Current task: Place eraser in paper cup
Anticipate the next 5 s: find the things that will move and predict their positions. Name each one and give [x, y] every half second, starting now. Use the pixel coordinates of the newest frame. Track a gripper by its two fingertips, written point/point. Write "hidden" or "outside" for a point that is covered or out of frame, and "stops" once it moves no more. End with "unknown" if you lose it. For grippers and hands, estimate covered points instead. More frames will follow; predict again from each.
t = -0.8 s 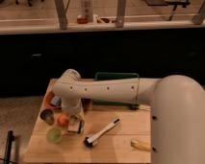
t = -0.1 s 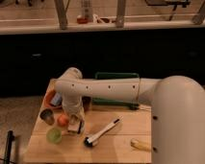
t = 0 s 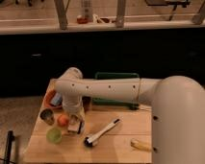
robot's right gripper: [80, 122]/[68, 121] [86, 122]/[63, 120] [86, 123]/[62, 120] [86, 123]/[62, 121] [86, 122]/[62, 119] [86, 120]/[63, 117] stops

